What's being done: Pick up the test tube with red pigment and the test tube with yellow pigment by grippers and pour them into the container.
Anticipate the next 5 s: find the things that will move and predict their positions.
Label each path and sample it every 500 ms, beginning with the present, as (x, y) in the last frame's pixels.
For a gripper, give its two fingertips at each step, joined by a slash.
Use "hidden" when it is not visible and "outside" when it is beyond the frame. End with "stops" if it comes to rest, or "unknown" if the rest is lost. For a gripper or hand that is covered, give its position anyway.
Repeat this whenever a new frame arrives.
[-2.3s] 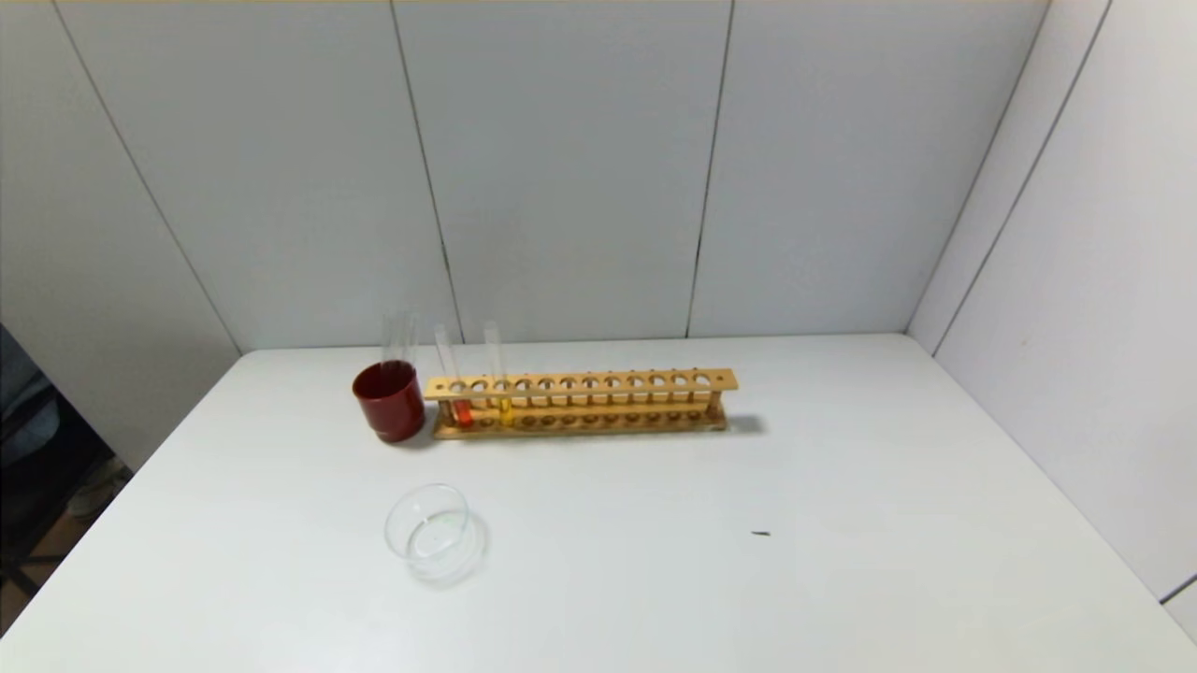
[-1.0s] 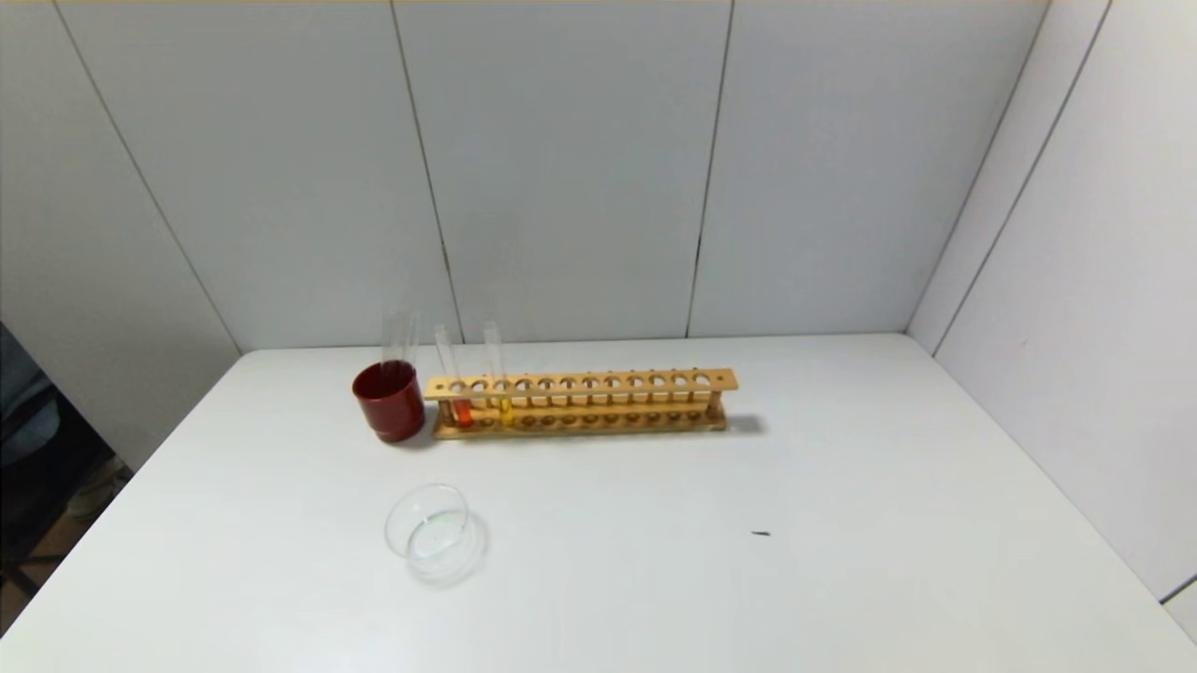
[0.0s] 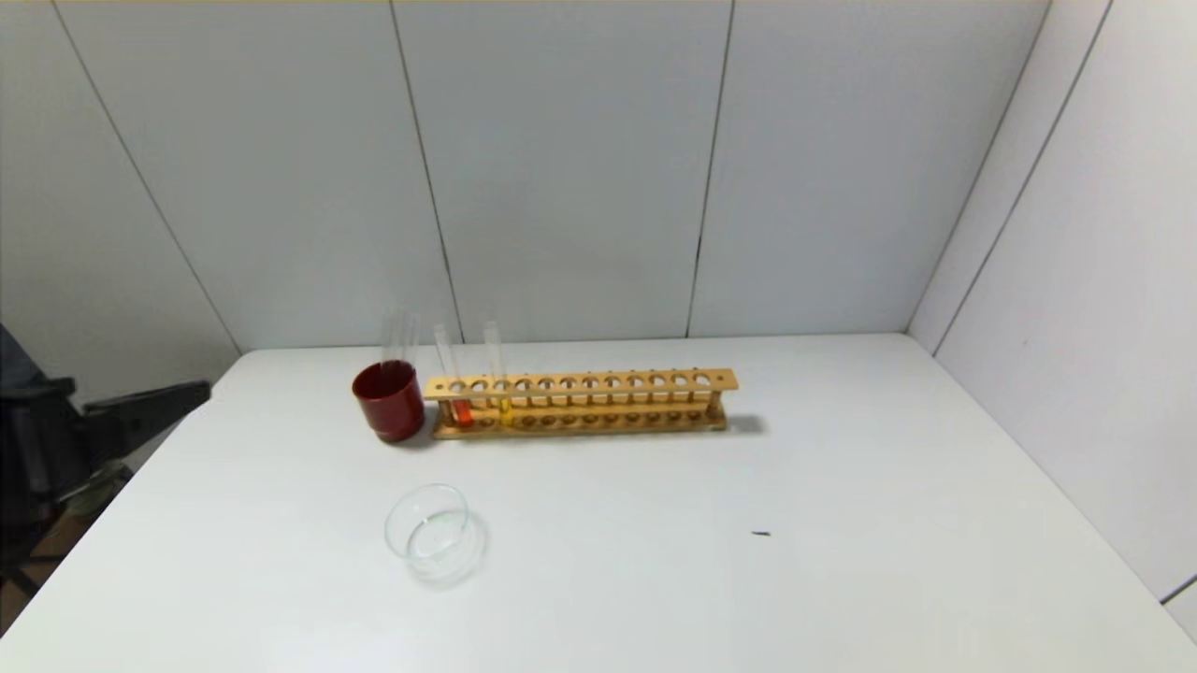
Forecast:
test tube with red pigment: (453, 378) (453, 378) (453, 378) (453, 378) (453, 378) (453, 378) (453, 378) (453, 378) (451, 374) (436, 330) (387, 276)
robot's left gripper: (76, 376)/(203, 373) (259, 359)/(357, 355) (343, 372)/(426, 366) (370, 370)/(450, 364) (390, 363)/(467, 356) (402, 360)/(477, 354) (412, 362)/(480, 358) (438, 361)/(457, 360) (442, 359)/(452, 358) (429, 319)/(440, 318) (386, 235)/(400, 234)

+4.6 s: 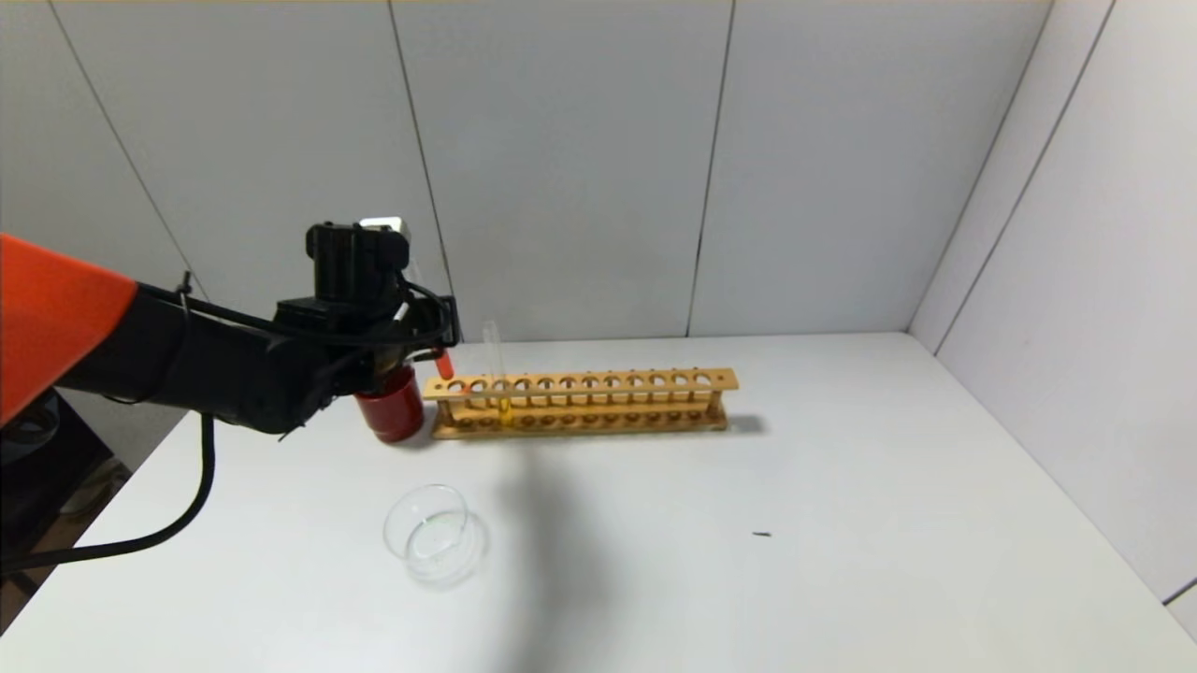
test tube with red pigment: (432, 320) (376, 265) (346, 309) (322, 378) (303, 437) (322, 430) (348, 420) (363, 419) (365, 423) stops
robot's left gripper: (423, 303)/(435, 302) (374, 230)/(389, 229) (248, 369)/(265, 374) (239, 409)/(252, 423) (304, 429)/(312, 444) (321, 408)/(326, 422) (356, 410)/(359, 423) (375, 408)/(377, 420) (372, 414)/(373, 426) stops

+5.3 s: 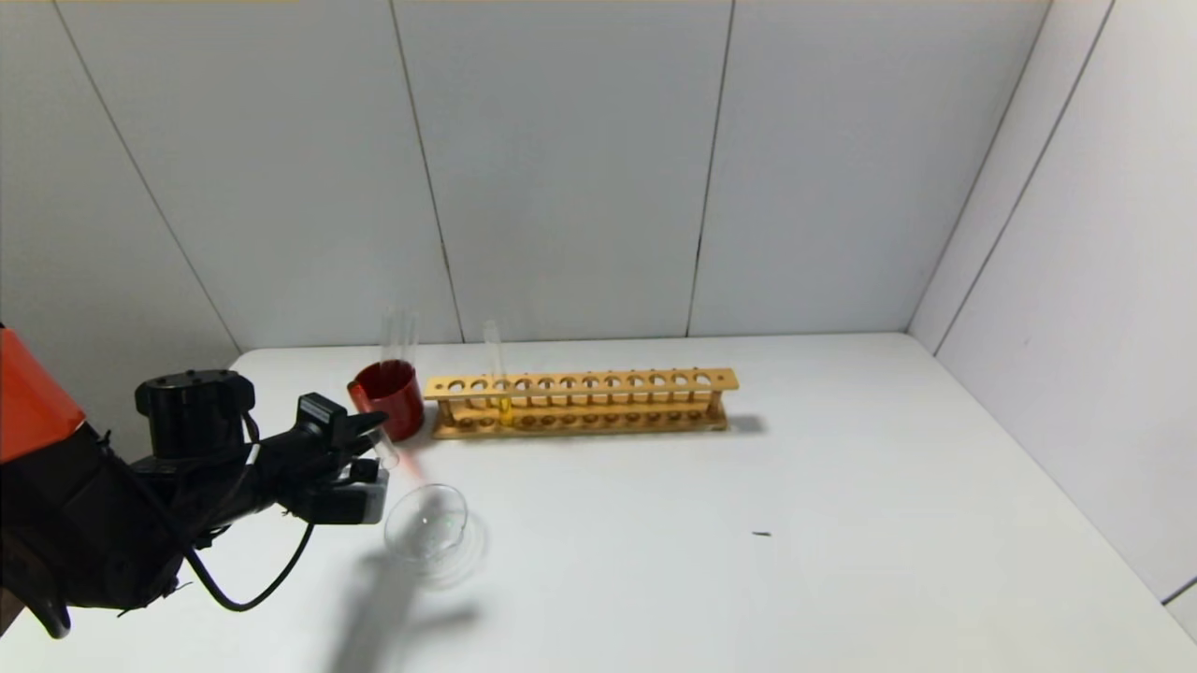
test tube with red pigment: (374, 424) (378, 424) (381, 424) (384, 423) (387, 420) (389, 416) (390, 409) (389, 402) (388, 399) (342, 372) (281, 337)
robot's left gripper: (382, 418)/(381, 429) (385, 419)/(382, 430) (389, 419)/(387, 430) (392, 419)/(389, 429) (396, 416)/(393, 425) (397, 414)/(394, 423) (401, 406)/(397, 414) (398, 400)/(394, 408) (398, 401)/(394, 408) (362, 356)/(362, 367) (266, 284)/(279, 294)

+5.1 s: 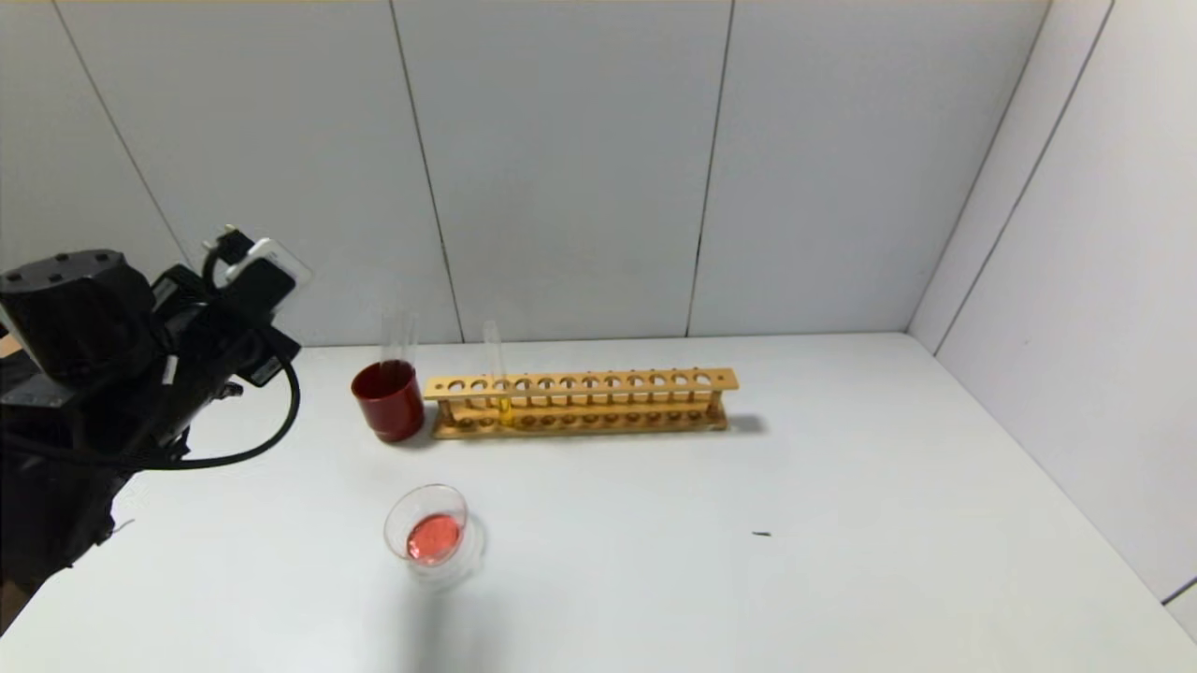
test tube with red pigment: (273, 333) (275, 304) (307, 290) (332, 319) (348, 335) (363, 348) (376, 360) (378, 363) (378, 363) hidden hidden
robot's left gripper: (260, 280)/(274, 289) (271, 287)/(285, 287) (300, 274)/(312, 273) (323, 303)/(335, 303) (340, 323)/(351, 323) (345, 341)/(360, 340) (327, 345)/(385, 343) (304, 304)/(380, 304) (383, 288)/(465, 304) (435, 314)/(515, 332) (459, 343)/(532, 360)

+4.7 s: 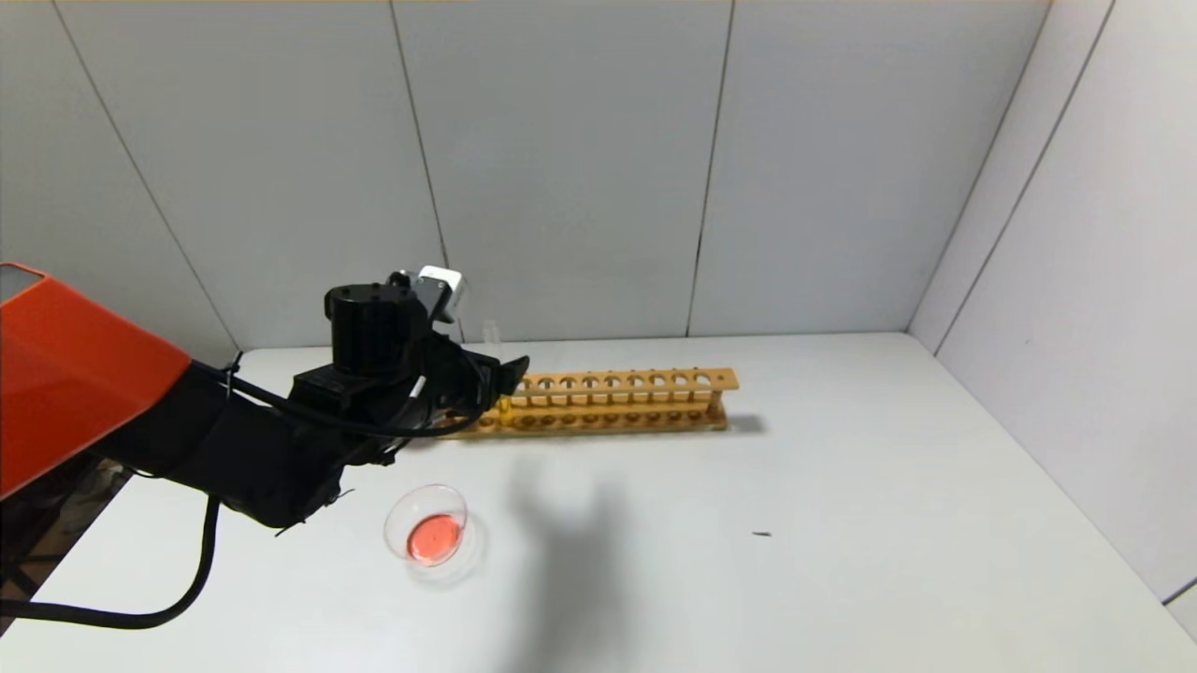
test tube with yellow pigment: (499, 374) (499, 374) (499, 374) (500, 373) (501, 370) (499, 359) (485, 315) (460, 292) (416, 339) (387, 384) (377, 414)
robot's left gripper: (449, 335)/(525, 353) (465, 345)/(537, 362) (470, 352)/(539, 368) (480, 358)/(532, 370) (502, 364)/(512, 366) (501, 349)/(511, 351) (487, 296)/(499, 299) (459, 276)/(471, 282) (416, 315)/(426, 327) (384, 385)/(388, 399) (378, 411)/(380, 424)

